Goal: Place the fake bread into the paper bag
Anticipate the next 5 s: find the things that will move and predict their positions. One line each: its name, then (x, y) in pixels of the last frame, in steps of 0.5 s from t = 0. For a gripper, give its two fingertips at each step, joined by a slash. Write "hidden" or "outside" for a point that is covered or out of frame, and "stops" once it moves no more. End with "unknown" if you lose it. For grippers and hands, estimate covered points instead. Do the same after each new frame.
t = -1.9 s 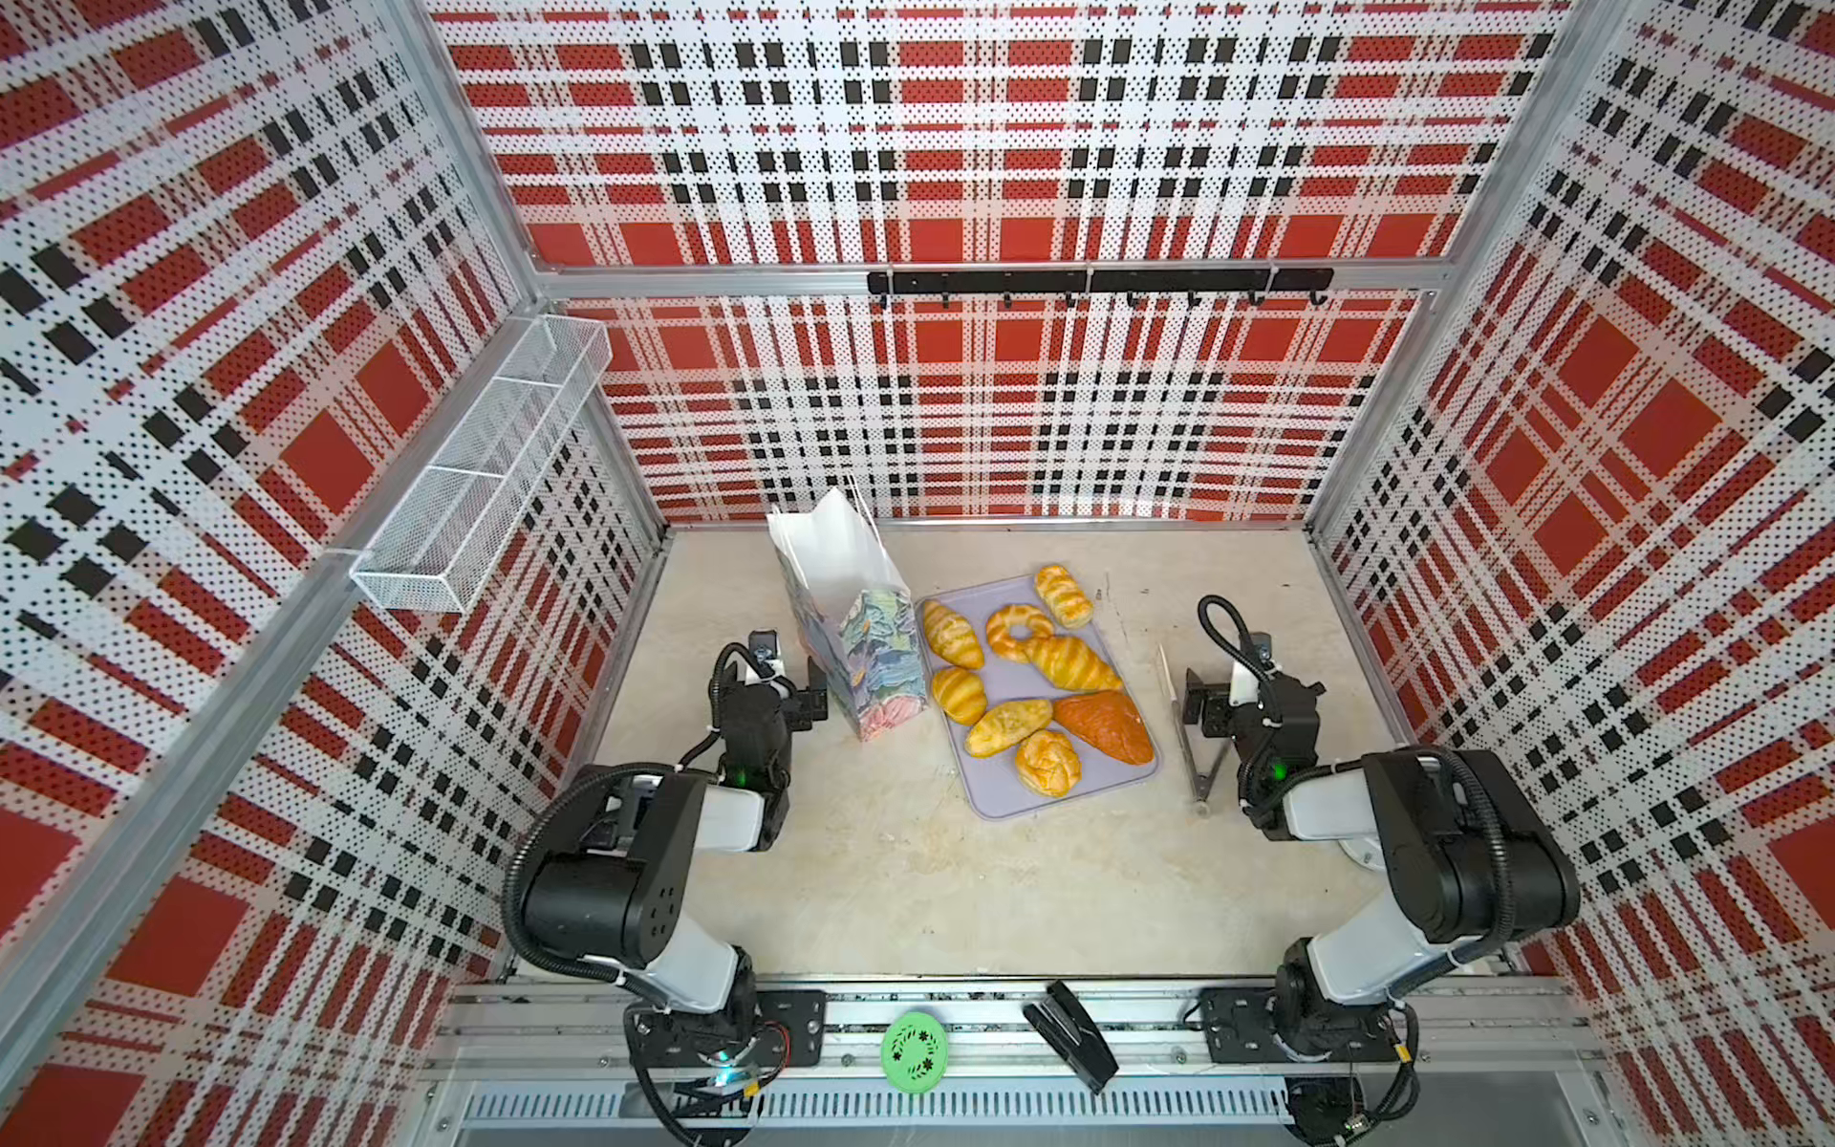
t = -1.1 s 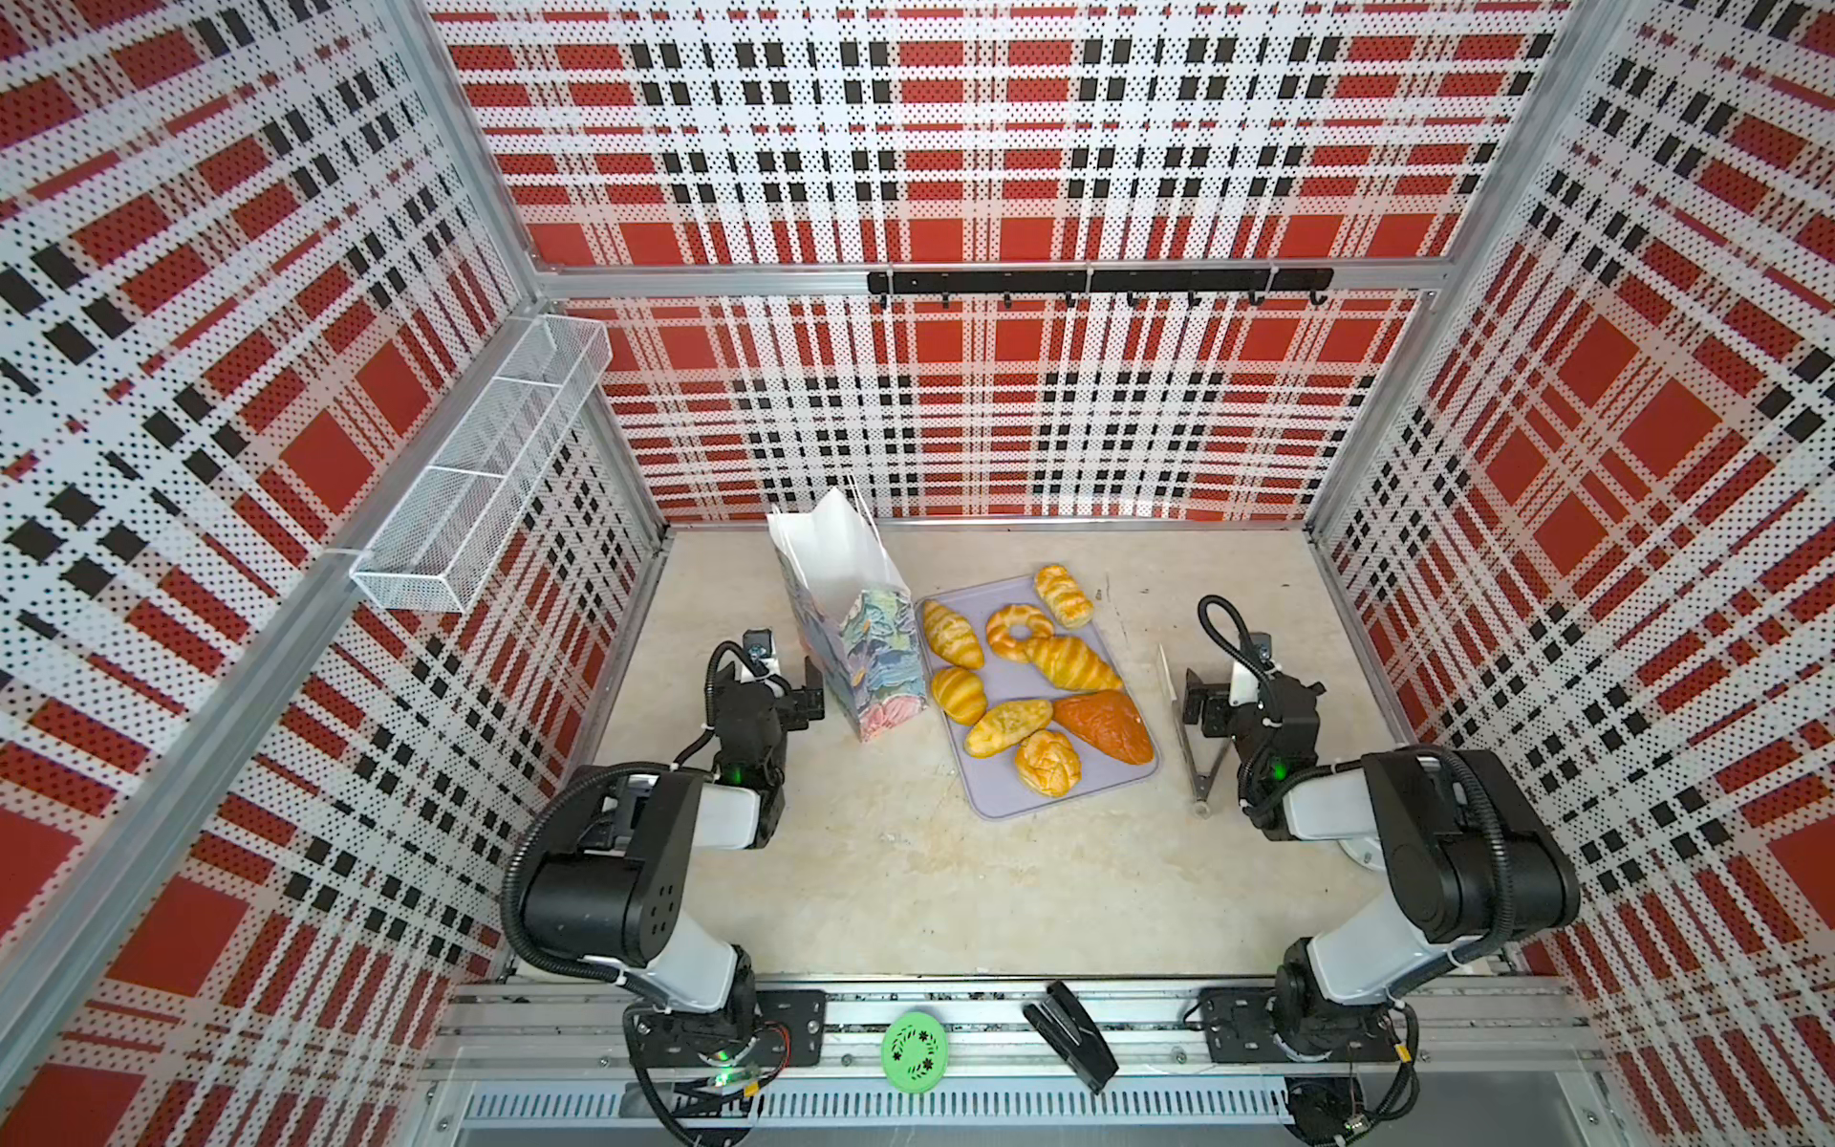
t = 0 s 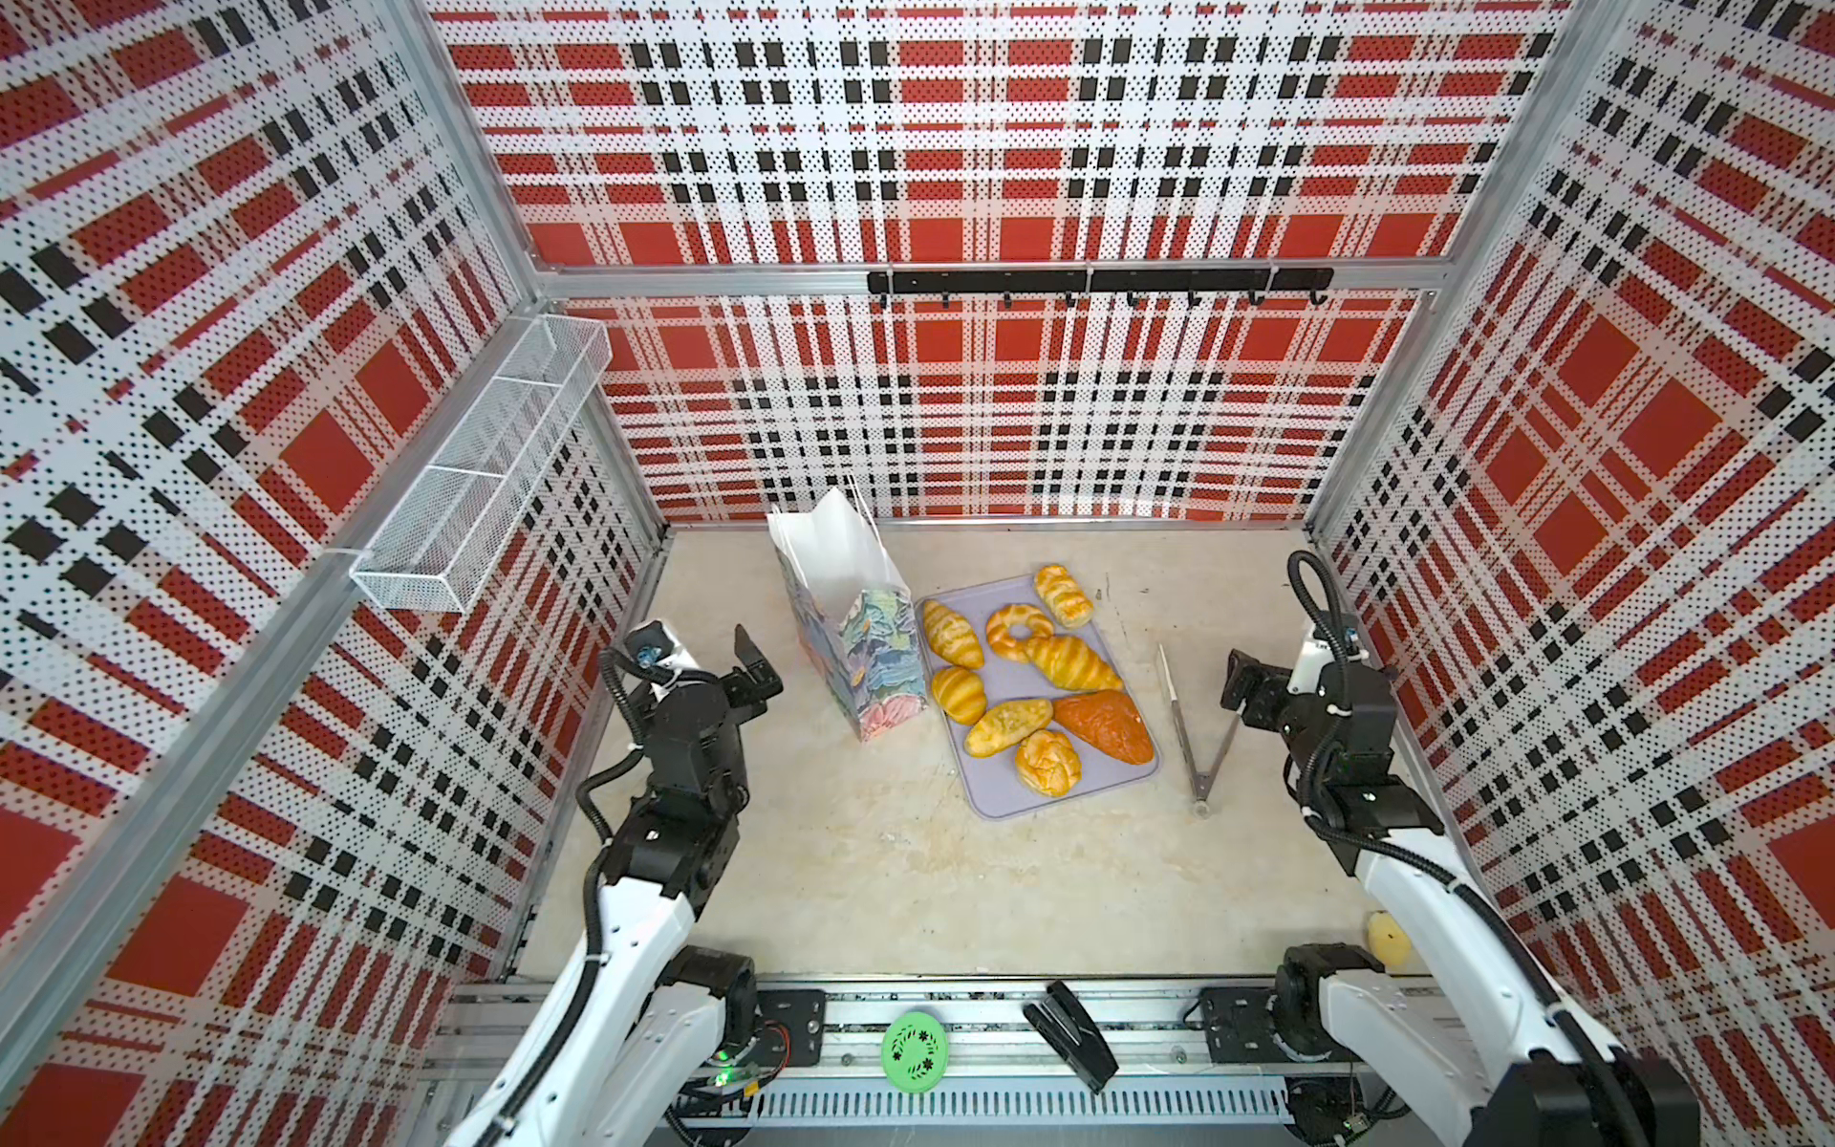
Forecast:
left gripper: (657, 639)/(740, 625) (717, 619)/(786, 605) (761, 595)/(811, 588) (798, 576)/(831, 573) (800, 576)/(829, 573) (802, 573)/(816, 573) (797, 572)/(810, 572) (792, 571)/(805, 571) (787, 572)/(817, 569) (795, 586)/(850, 580) (811, 604)/(872, 597)
right gripper: (1233, 651)/(1307, 657) (1233, 720)/(1293, 717) (1234, 721)/(1290, 722) (1236, 723)/(1287, 726) (1236, 725)/(1284, 728) (1235, 726)/(1284, 729) (1232, 729)/(1279, 730) (1229, 731)/(1272, 731) (1224, 731)/(1262, 734) (1216, 734)/(1247, 740) (1210, 739)/(1235, 748)

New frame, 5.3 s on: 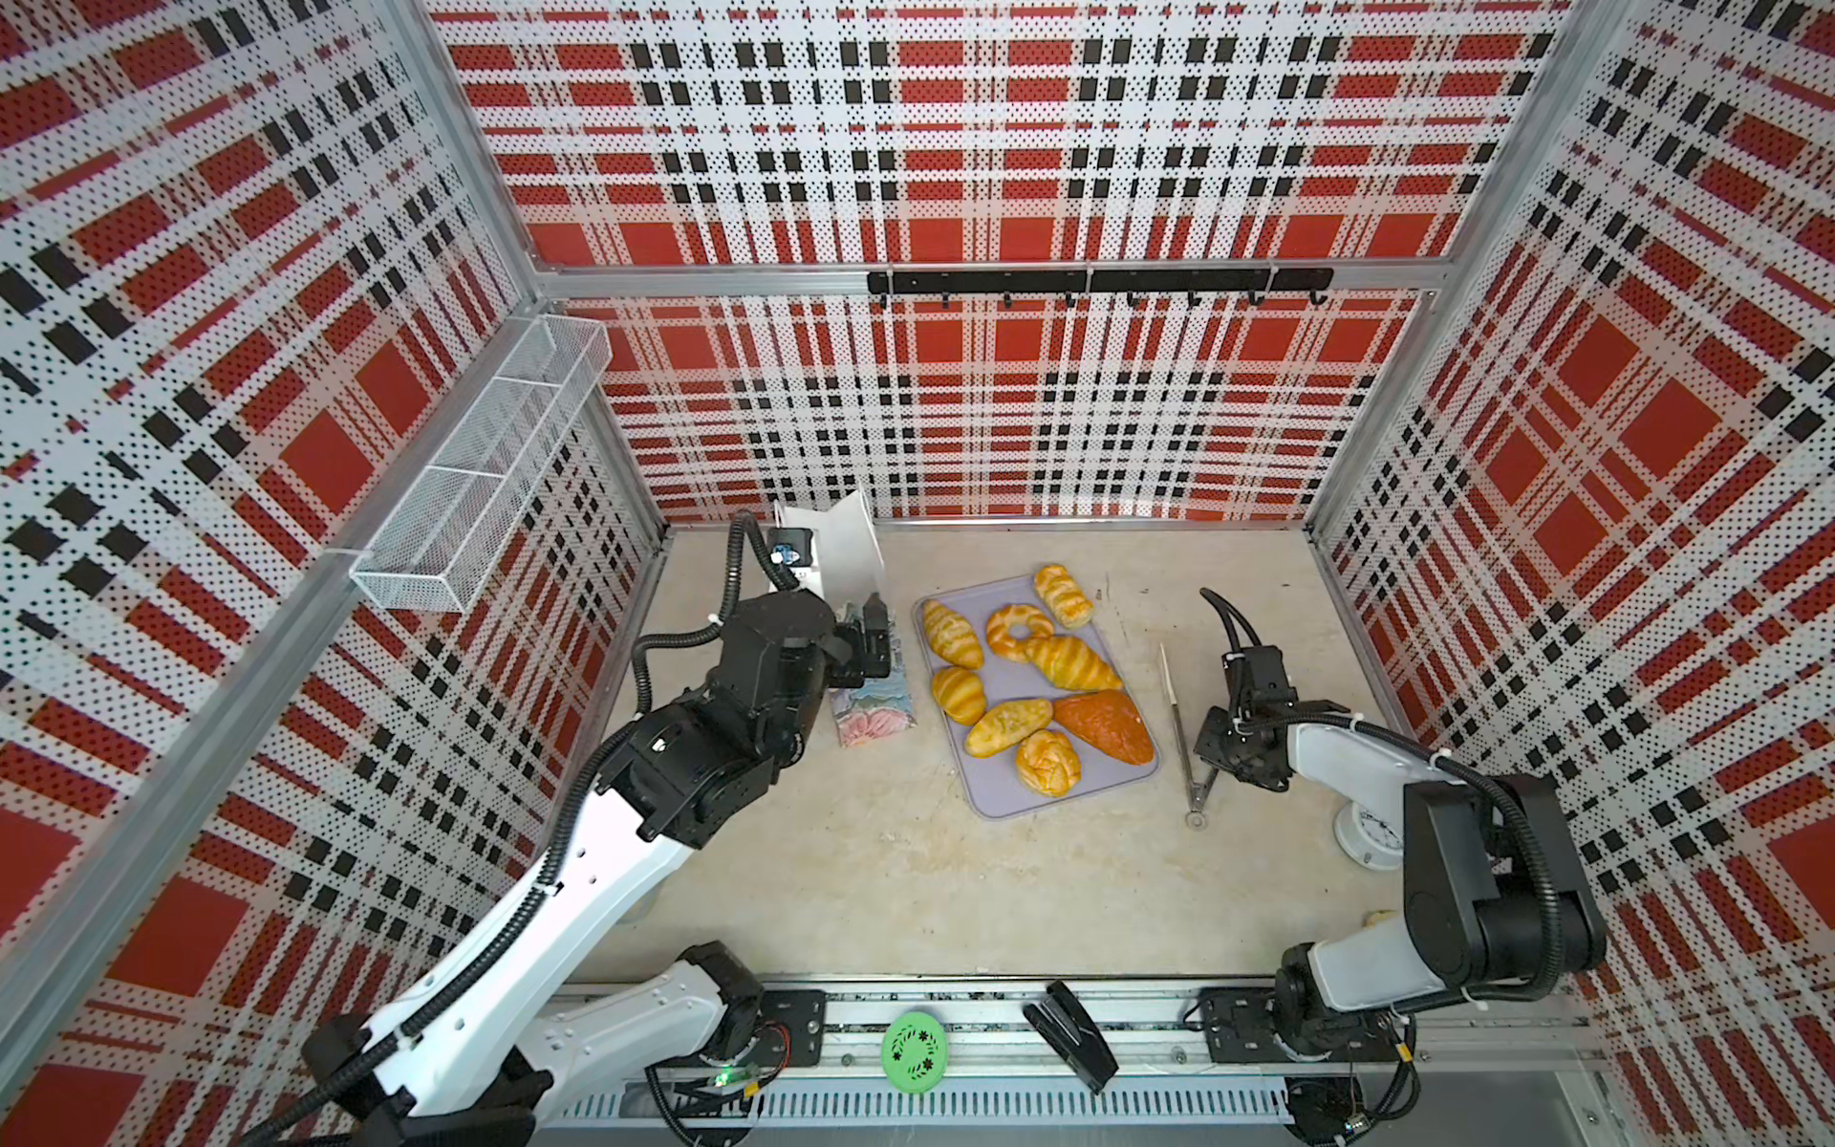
white-tipped metal tongs: (1201, 731) (1200, 693) (1198, 628) (1153, 594) (1141, 586) (1138, 592) (1134, 596) (1133, 600) (1136, 604) stops
left gripper: (814, 602)/(877, 594) (878, 609)/(936, 604) (969, 619)/(1015, 622) (1051, 590)/(1081, 590) (1109, 584)/(1135, 596) (1131, 580)/(1159, 594) (1135, 583)/(1160, 597) (1139, 584)/(1157, 597) stops
right gripper: (1207, 743)/(1230, 751) (1207, 710)/(1225, 719) (1207, 657)/(1221, 665) (1159, 615)/(1169, 630) (1149, 608)/(1155, 629) (1146, 611)/(1152, 635) (1143, 615)/(1147, 639) (1140, 617)/(1143, 643) (1140, 613)/(1145, 647) (1164, 613)/(1170, 634) (1147, 625)/(1159, 642)

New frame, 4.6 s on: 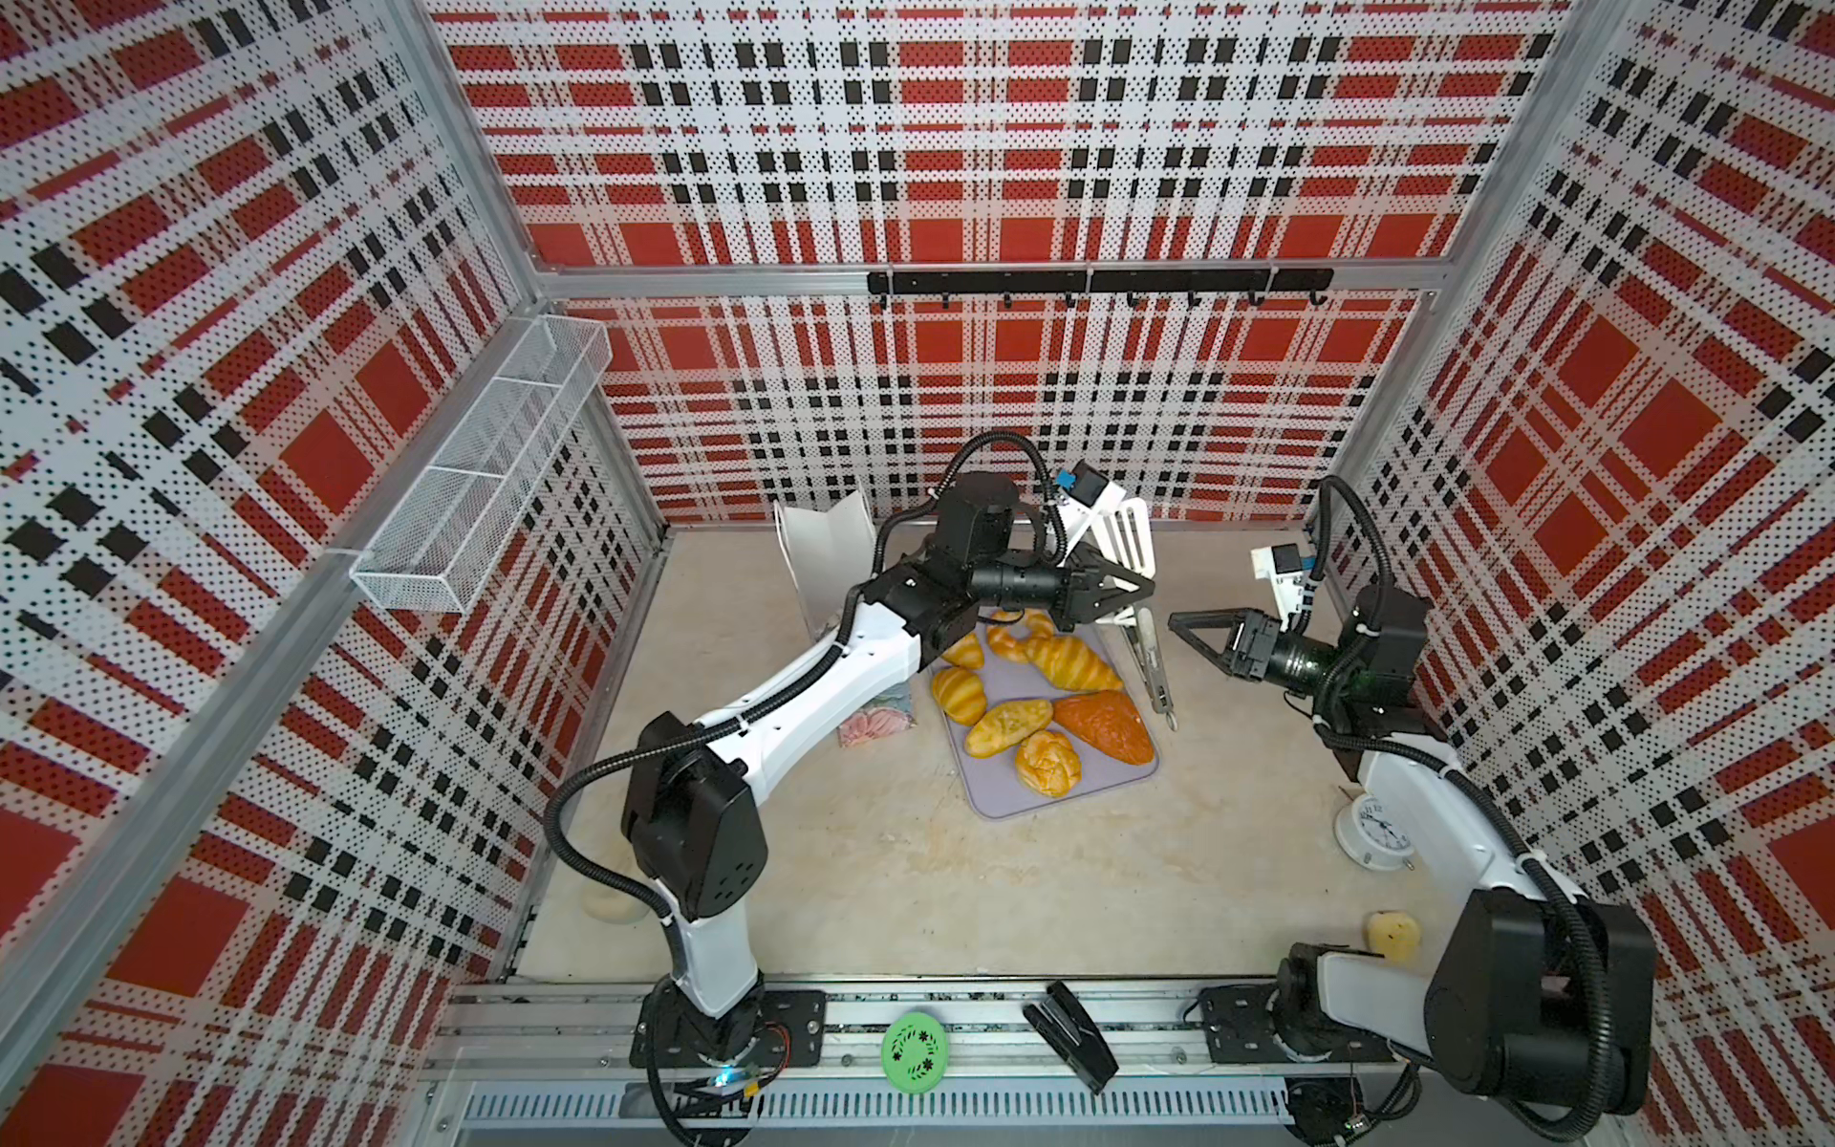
white-tipped metal tongs: (1141, 605) (1151, 609) (1161, 612) (1164, 614) (1163, 614) (1160, 615) (1158, 618) (1170, 662) (1167, 728) (1161, 751) (1152, 758)
left gripper: (1147, 582)/(1155, 591) (1155, 584)/(1164, 595) (1165, 587)/(1174, 598) (1170, 588)/(1178, 599) (1167, 587)/(1177, 599) (1160, 584)/(1174, 599) (1123, 587)/(1147, 611) (1083, 604)/(1114, 626) (1055, 668)/(1092, 677) (998, 700)/(1038, 705) (940, 720)/(990, 731)
right gripper: (1170, 614)/(1176, 631) (1141, 628)/(1155, 645) (1126, 632)/(1142, 647) (1124, 631)/(1137, 643) (1123, 630)/(1133, 641) (1120, 628)/(1129, 639) (1122, 630)/(1129, 641) (1134, 676)/(1147, 670) (1144, 737)/(1161, 720) (1133, 754)/(1155, 737) (1118, 756)/(1143, 739)

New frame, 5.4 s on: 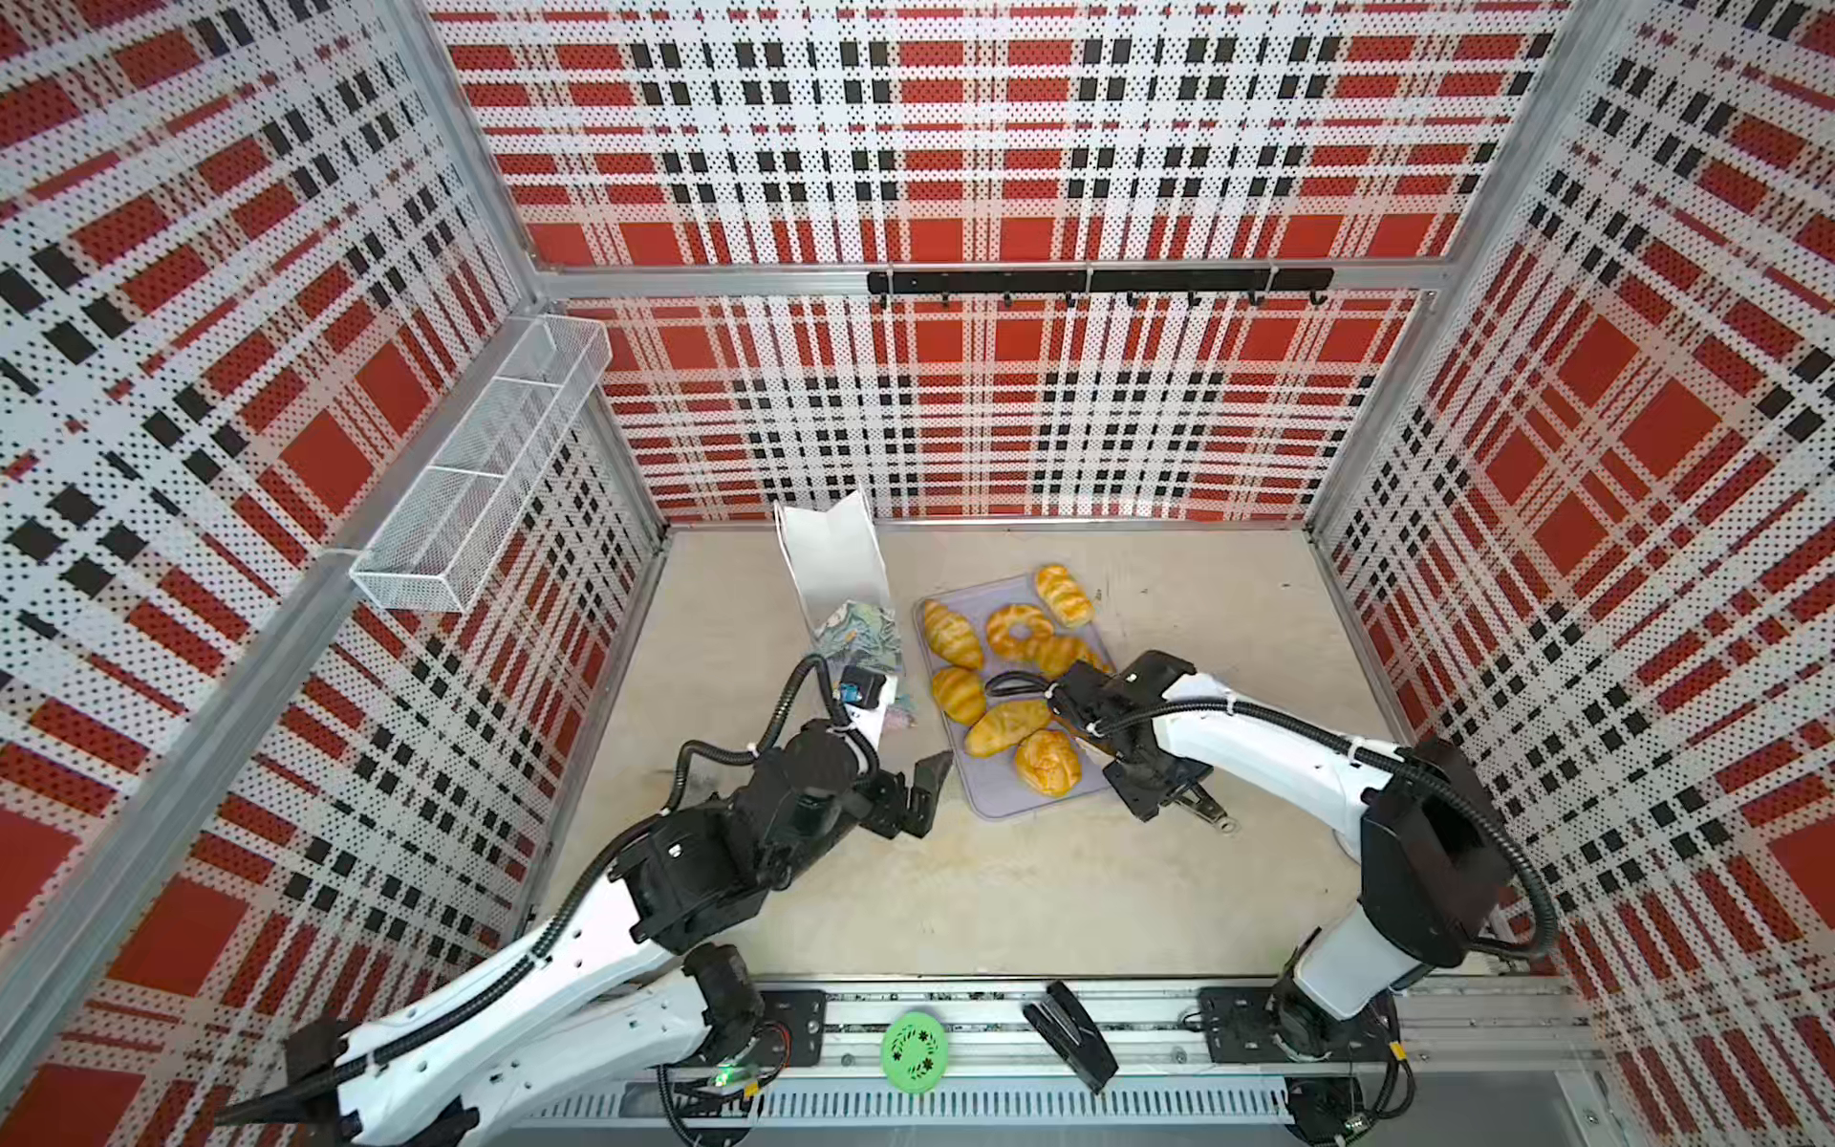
white-tipped metal tongs: (1144, 763) (1138, 757) (1138, 763) (1144, 760) (1143, 757) (1123, 737) (1084, 693) (1018, 657) (954, 637) (922, 614) (925, 606)
orange triangular bread: (1104, 725) (1098, 722) (1095, 720) (1090, 711) (1078, 691) (1046, 658) (996, 603) (917, 554) (843, 535) (823, 515) (828, 513)
left gripper: (895, 737)/(952, 751) (861, 755)/(921, 770) (829, 768)/(892, 786) (820, 766)/(886, 780) (808, 764)/(877, 777) (791, 756)/(860, 764) stops
right gripper: (1107, 757)/(1133, 740) (1104, 754)/(1127, 737) (1104, 754)/(1124, 740) (1107, 751)/(1127, 737) (1107, 752)/(1127, 735) (1090, 738)/(1110, 721) (1059, 699)/(1079, 682) (997, 665)/(1017, 647) (935, 649)/(955, 630) (907, 623)/(927, 606) (908, 614)/(928, 597)

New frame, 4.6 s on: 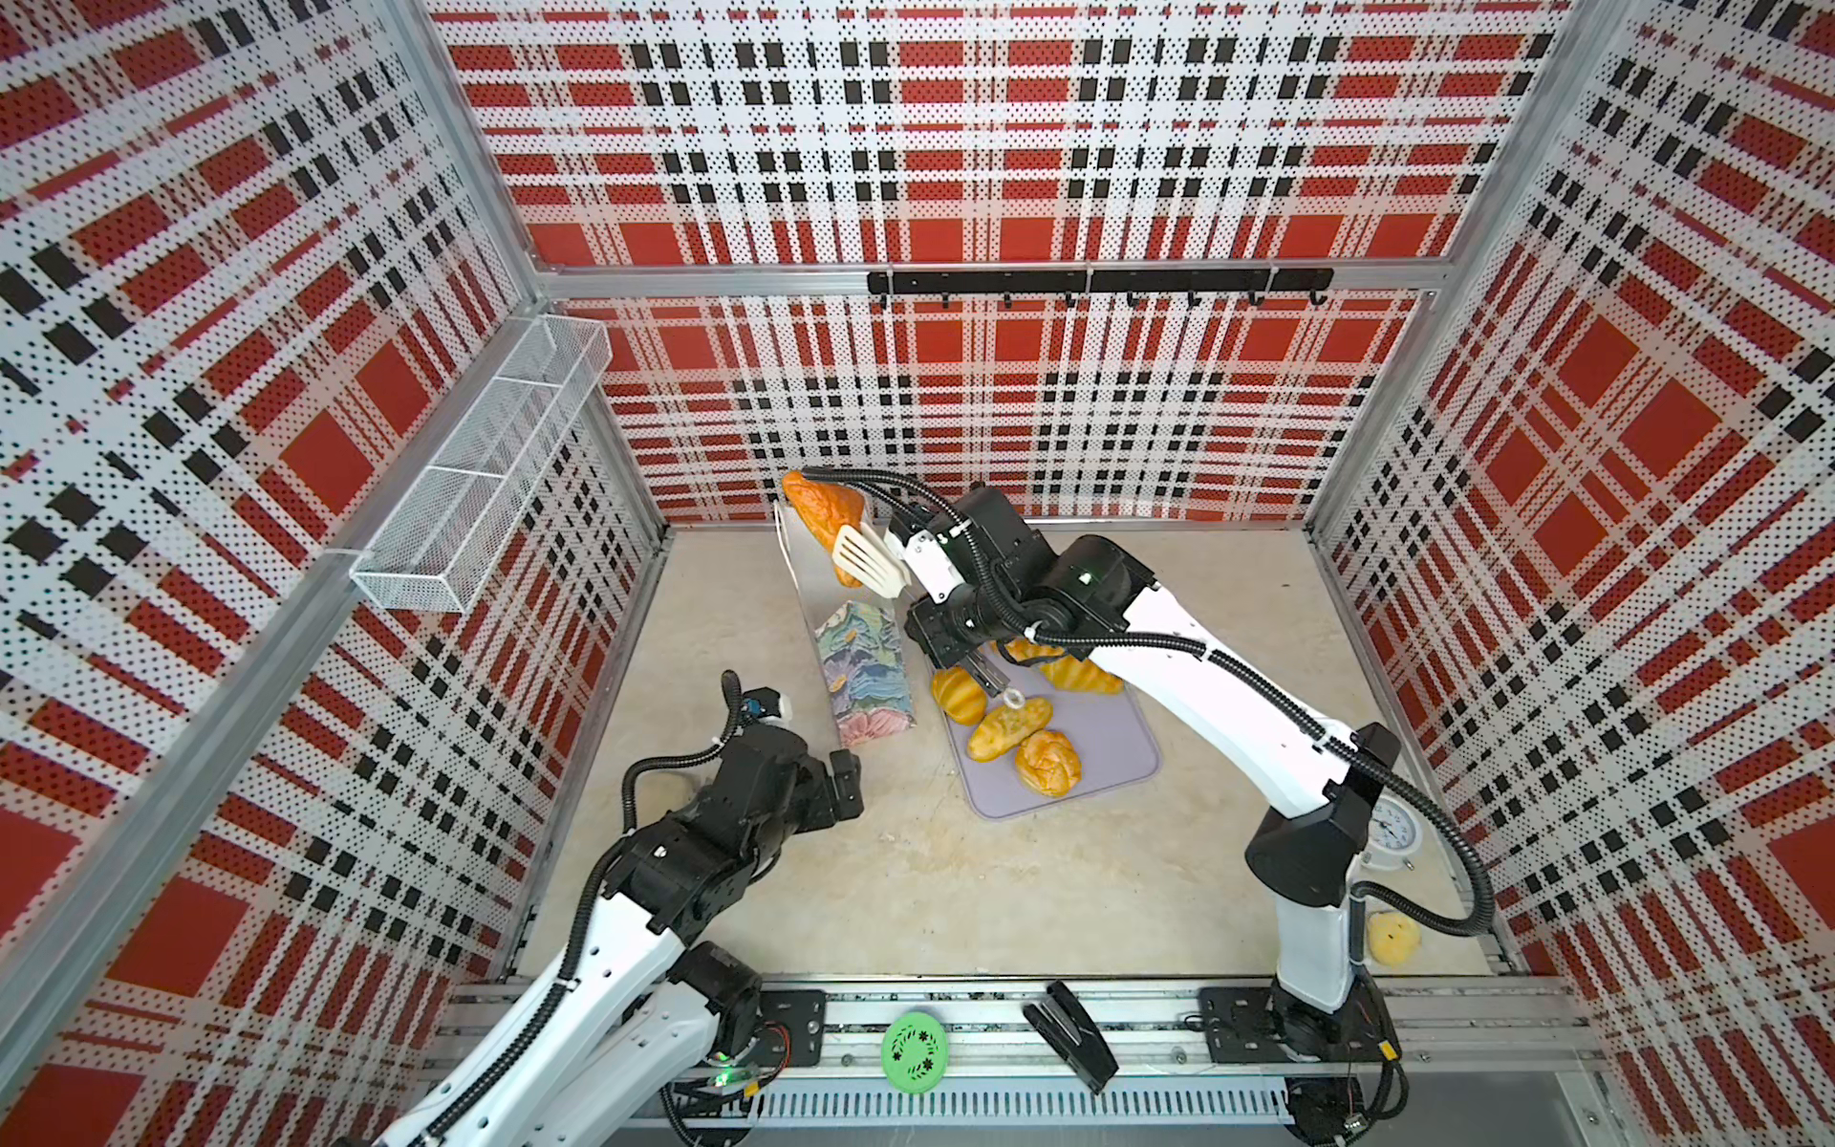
white-tipped metal tongs: (920, 608) (926, 605) (935, 605) (946, 607) (973, 622) (1064, 691) (1085, 756) (1107, 820) (1101, 814) stops
left gripper: (791, 746)/(854, 751) (791, 746)/(854, 751) (791, 746)/(854, 751) (791, 747)/(854, 753) (795, 750)/(857, 758) (814, 760)/(872, 774) (847, 786)/(896, 803) (880, 812)/(920, 832) (917, 823)/(955, 846) (954, 835)/(990, 860) (962, 835)/(1001, 860)
right gripper: (906, 617)/(926, 599) (909, 614)/(929, 596) (912, 614)/(935, 594) (925, 618)/(949, 595) (953, 636)/(979, 610) (1044, 703)/(1069, 680) (1061, 761)/(1088, 738) (1078, 820)/(1107, 797) (1071, 815)/(1098, 794) stops

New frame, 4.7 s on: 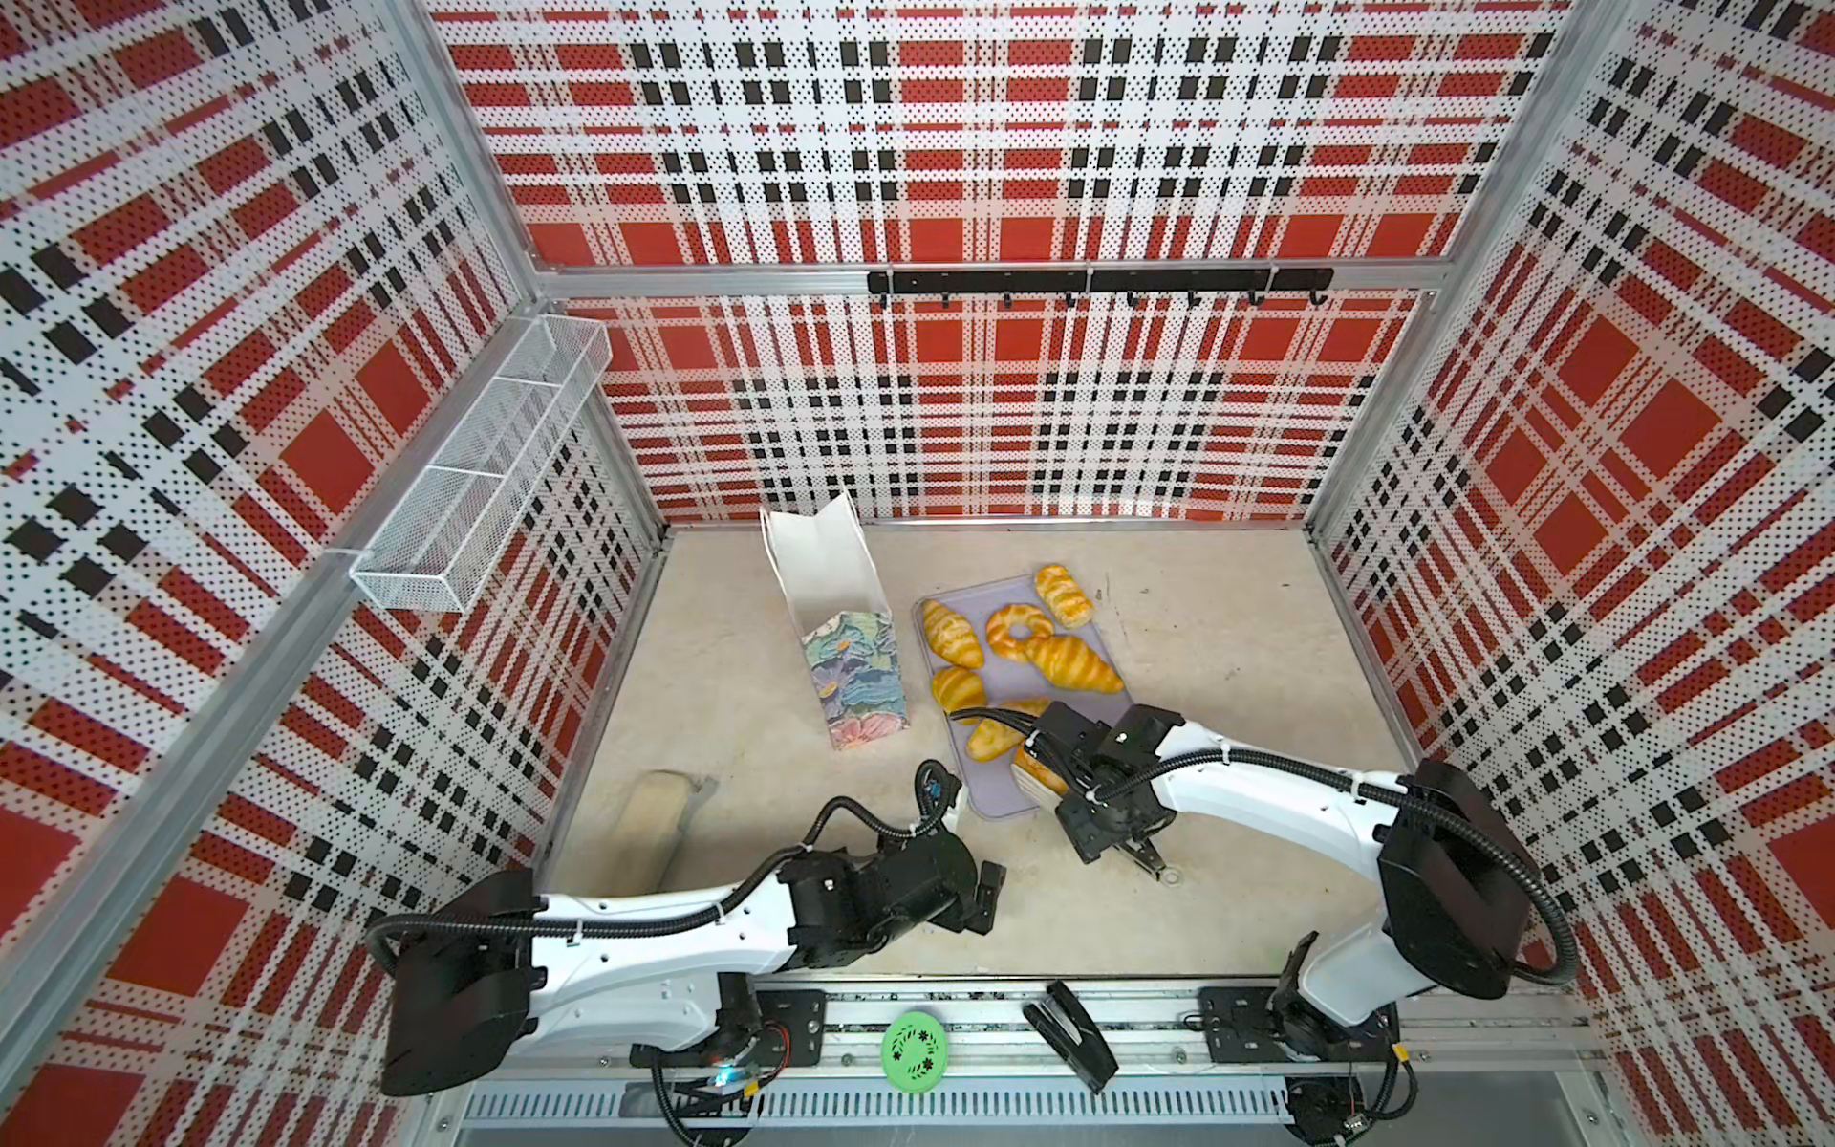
white-tipped metal tongs: (1092, 806) (1095, 804) (1098, 803) (1089, 791) (1050, 747) (1001, 703) (951, 662) (914, 632) (900, 621) stops
round golden bun: (1041, 766) (1042, 759) (1043, 753) (1030, 735) (981, 688) (925, 639) (870, 593) (834, 564) (829, 561) (831, 569) (831, 622)
left gripper: (969, 840)/(1004, 866) (957, 831)/(1000, 856) (946, 822)/(996, 845) (918, 806)/(972, 827) (884, 773)/(943, 789) (849, 749)/(912, 760) (813, 729)/(880, 735) (783, 717)/(852, 720) (767, 719)/(836, 723) (775, 726)/(844, 735) (778, 729)/(846, 739)
right gripper: (1061, 809)/(1087, 789) (1065, 806)/(1088, 787) (1069, 803)/(1089, 786) (1067, 796)/(1087, 779) (1032, 762)/(1052, 745) (983, 722)/(1003, 703) (933, 681)/(953, 662) (898, 651)/(918, 631) (888, 638)/(908, 618) stops

